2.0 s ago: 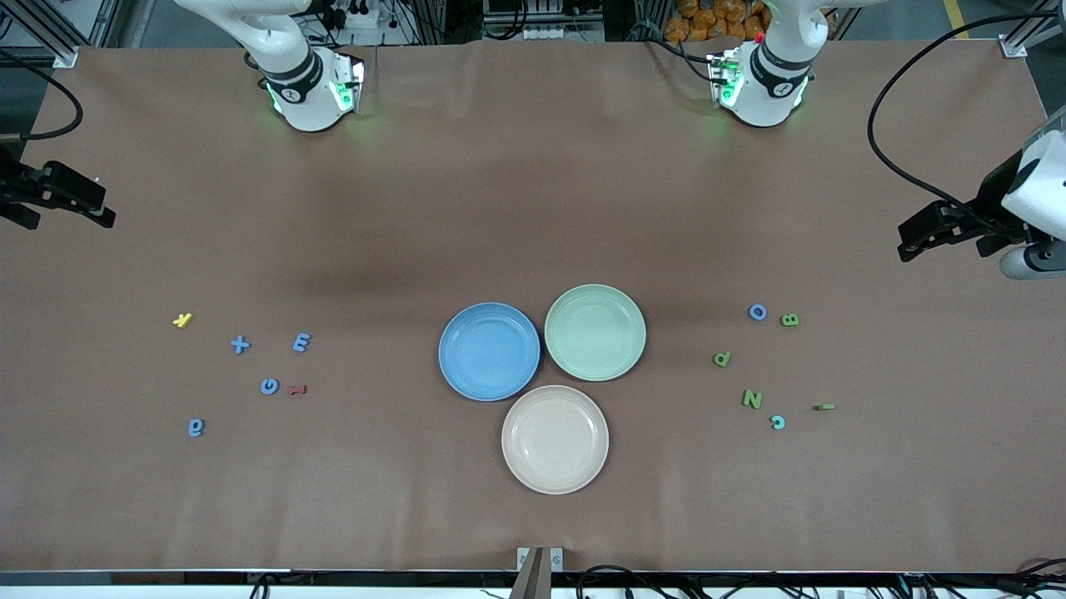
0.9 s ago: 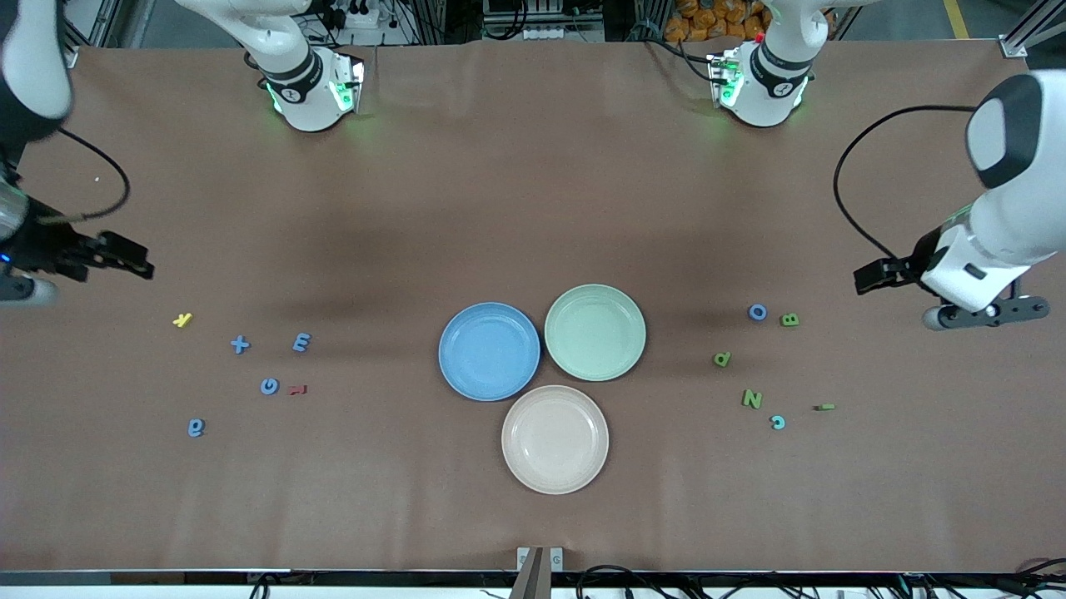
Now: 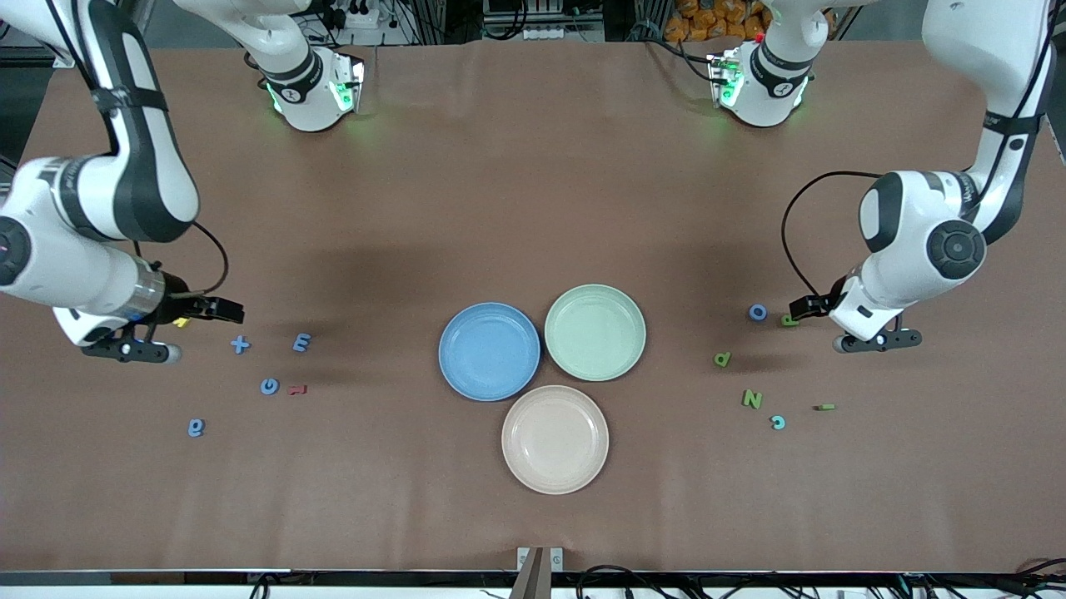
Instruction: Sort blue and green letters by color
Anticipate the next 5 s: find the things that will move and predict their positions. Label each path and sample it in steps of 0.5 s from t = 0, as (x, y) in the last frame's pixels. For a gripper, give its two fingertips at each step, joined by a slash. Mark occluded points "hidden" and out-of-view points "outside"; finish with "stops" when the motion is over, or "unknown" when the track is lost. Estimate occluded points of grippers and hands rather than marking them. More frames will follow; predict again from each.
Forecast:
blue letter E: (301, 343) (301, 343) (301, 343) (301, 343) (301, 343) (301, 343) (301, 343) (313, 355) (365, 356) (433, 342) (489, 336)
green letter B: (789, 319) (789, 319) (789, 319) hidden hidden hidden hidden hidden hidden (601, 333) (601, 333)
robot's left gripper: (796, 317)/(841, 313) (780, 321)/(820, 316) (775, 321)/(810, 318) (774, 324)/(804, 321) (781, 326)/(797, 326) (776, 340)/(793, 339) (694, 331)/(711, 328) (610, 325)/(626, 320) (596, 332)/(622, 324) (624, 352)/(668, 336) (695, 355)/(744, 355)
robot's right gripper: (192, 313)/(240, 318) (242, 325)/(284, 338) (265, 321)/(303, 336) (282, 324)/(319, 338) (285, 328)/(321, 342) (284, 333)/(321, 347) (298, 341)/(313, 346) (305, 348)/(315, 352) (355, 359)/(366, 362) (432, 336)/(443, 341) (465, 323)/(486, 337)

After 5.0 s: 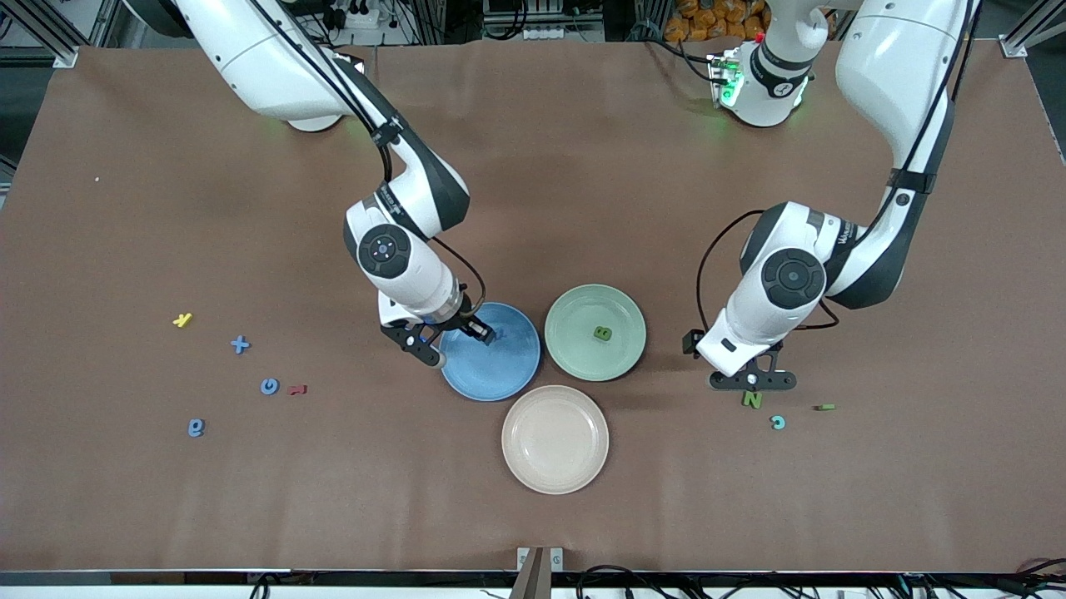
blue letter E: (490, 336) (515, 334) stops
robot's left gripper: (695, 355)/(745, 355) (706, 353)/(752, 360) (708, 360)/(745, 368) (709, 359)/(741, 366) (707, 357)/(736, 363) (709, 358)/(722, 361) (702, 365)/(715, 367) (635, 355)/(649, 357) (568, 326)/(587, 325) (604, 352)/(651, 347) (732, 372)/(783, 376)
robot's right gripper: (464, 323)/(486, 337) (402, 347)/(439, 369) (349, 363)/(388, 379) (286, 371)/(328, 379) (227, 376)/(271, 370) (211, 371)/(251, 353) (222, 360)/(258, 333) (224, 362)/(257, 332) (227, 361)/(259, 330) (221, 361)/(254, 331) (229, 353)/(241, 342)

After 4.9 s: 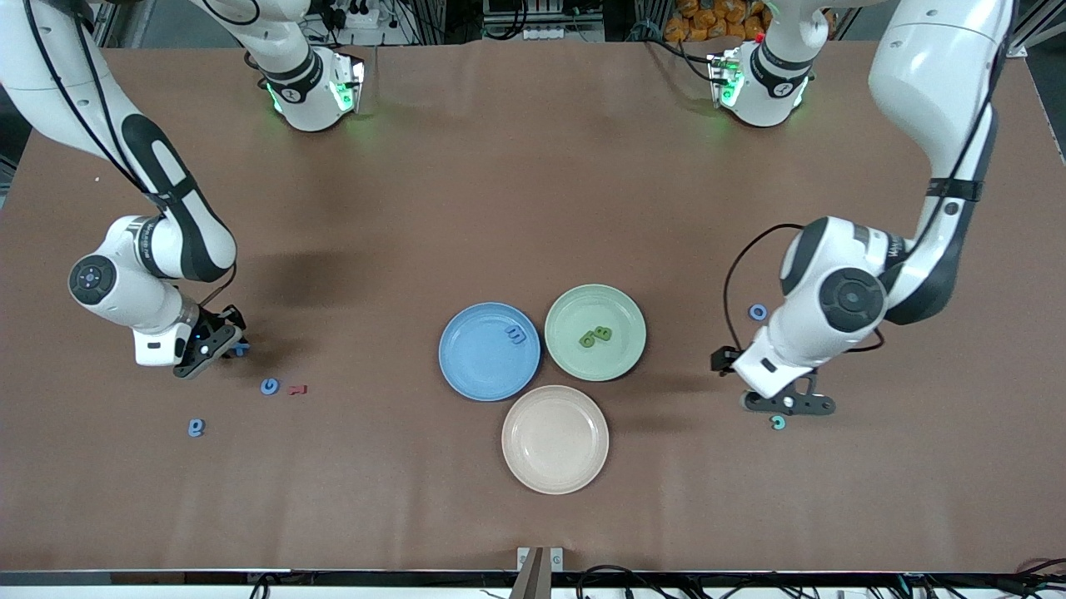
blue letter X: (240, 348) (240, 355) (288, 366) (362, 360) (440, 342) (480, 343) stops
green letter N: hidden (751, 398) (751, 398) (751, 398) (751, 398) (754, 401) (747, 406) hidden hidden (605, 348) (605, 348)
robot's left gripper: (722, 372)/(773, 375) (741, 367)/(789, 373) (738, 381)/(783, 385) (733, 385)/(774, 389) (737, 388)/(770, 392) (747, 393)/(762, 394) (742, 397)/(757, 399) (683, 377)/(699, 377) (616, 341)/(632, 338) (602, 344)/(643, 335) (714, 379)/(764, 376)
robot's right gripper: (227, 354)/(243, 340) (231, 356)/(242, 347) (271, 374)/(282, 365) (351, 360)/(363, 354) (437, 336)/(450, 333) (449, 333)/(478, 333) (331, 376)/(375, 368) (287, 392)/(332, 385) (244, 392)/(288, 391) stops

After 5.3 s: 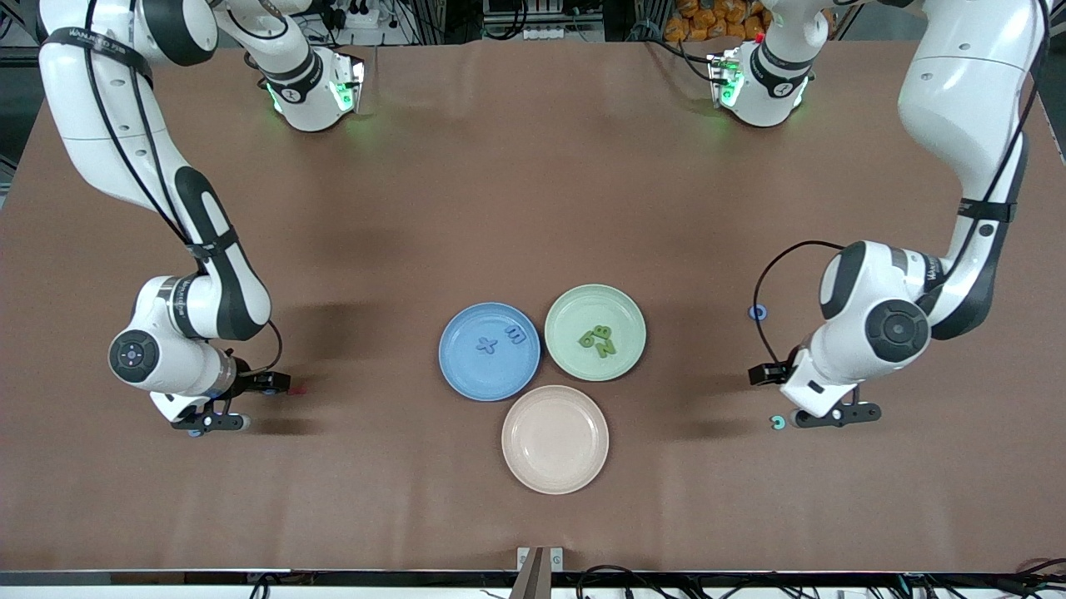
blue capital letter G: (270, 386) (270, 386) (279, 386) (323, 377) (387, 360) (443, 345) (468, 337) stops
robot's left gripper: (759, 382)/(807, 376) (791, 385)/(836, 375) (788, 385)/(834, 376) (791, 387)/(838, 384) (803, 388)/(851, 389) (800, 391)/(847, 395) (809, 397)/(854, 402) (807, 401)/(849, 406) (807, 403)/(849, 408) (807, 406)/(845, 411) (811, 407)/(839, 411)
robot's right gripper: (242, 386)/(284, 386) (254, 388)/(280, 388) (273, 391)/(288, 390) (303, 379)/(319, 379) (371, 356)/(386, 360) (433, 330)/(447, 337) (435, 320)/(467, 338) (375, 347)/(416, 363) (280, 382)/(325, 386) (220, 415)/(267, 413) (166, 437)/(214, 434)

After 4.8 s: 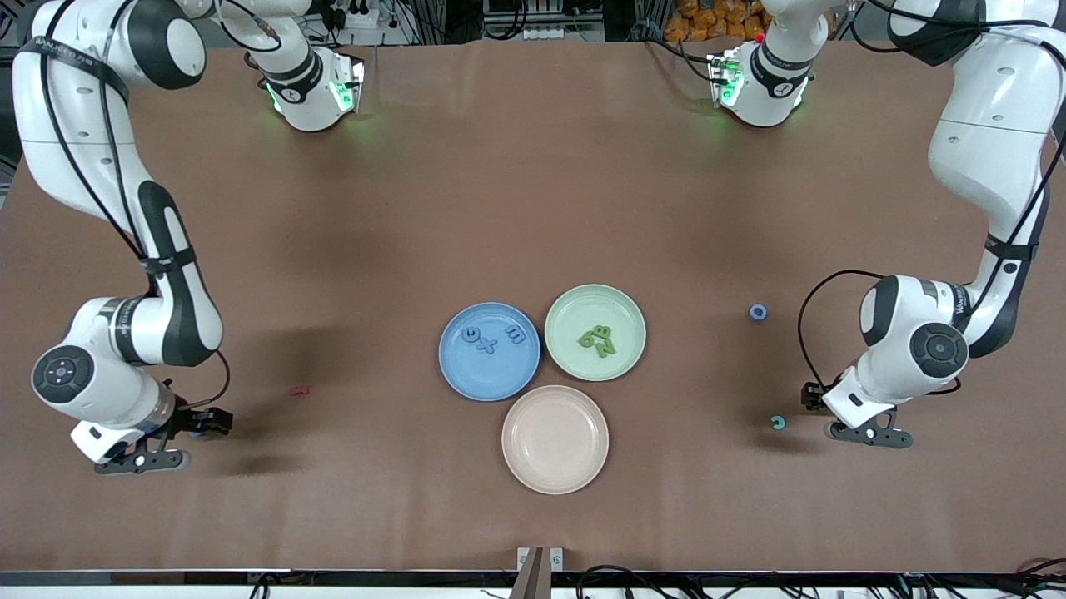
small green letter: (823, 406) (823, 406) hidden hidden hidden hidden hidden (563, 331) stops
robot's left gripper: (809, 407)/(841, 411) (815, 408)/(834, 411) (818, 412)/(832, 414) (778, 414)/(792, 416) (731, 408)/(744, 408) (638, 383)/(651, 380) (594, 364)/(610, 359) (600, 381)/(644, 367) (716, 387)/(770, 370) (821, 355)/(882, 337) (903, 287)/(971, 270)
robot's right gripper: (177, 434)/(227, 430) (164, 439)/(211, 436) (172, 435)/(217, 432) (181, 433)/(213, 429) (191, 433)/(204, 430) (227, 432)/(239, 429) (300, 407)/(312, 408) (409, 374)/(420, 379) (480, 351)/(491, 359) (469, 347)/(500, 369) (421, 366)/(460, 387)

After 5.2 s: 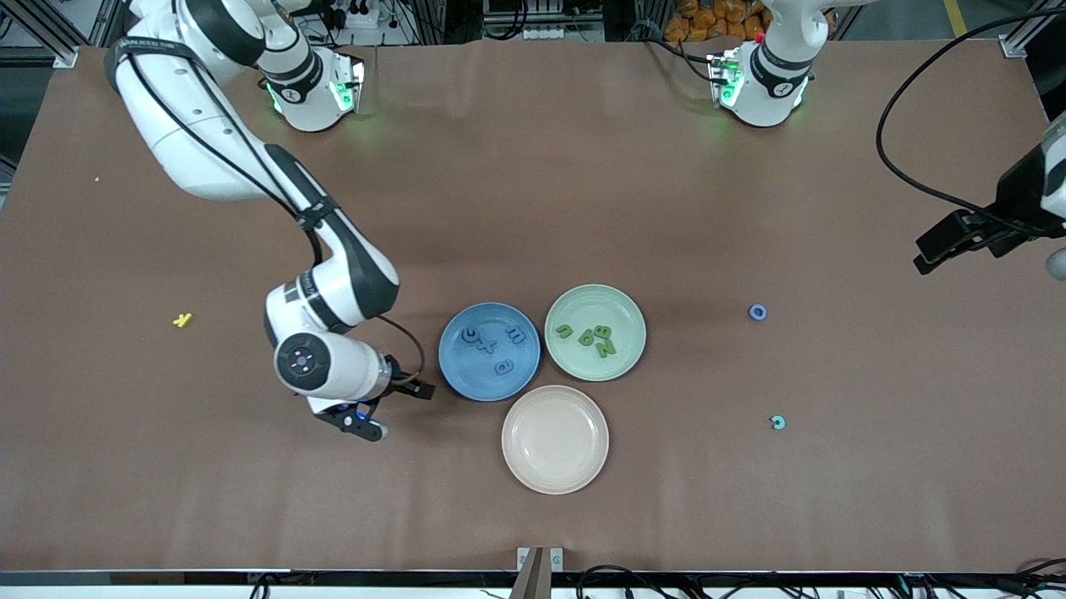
robot's left gripper: (920, 271)/(987, 255) (914, 271)/(977, 255) (891, 267)/(956, 254) stops
robot's right gripper: (386, 371)/(427, 387) (327, 367)/(374, 375) (266, 333)/(318, 336) (201, 307)/(259, 301) (106, 274)/(173, 266) (38, 229)/(114, 222) (30, 210)/(102, 204) stops

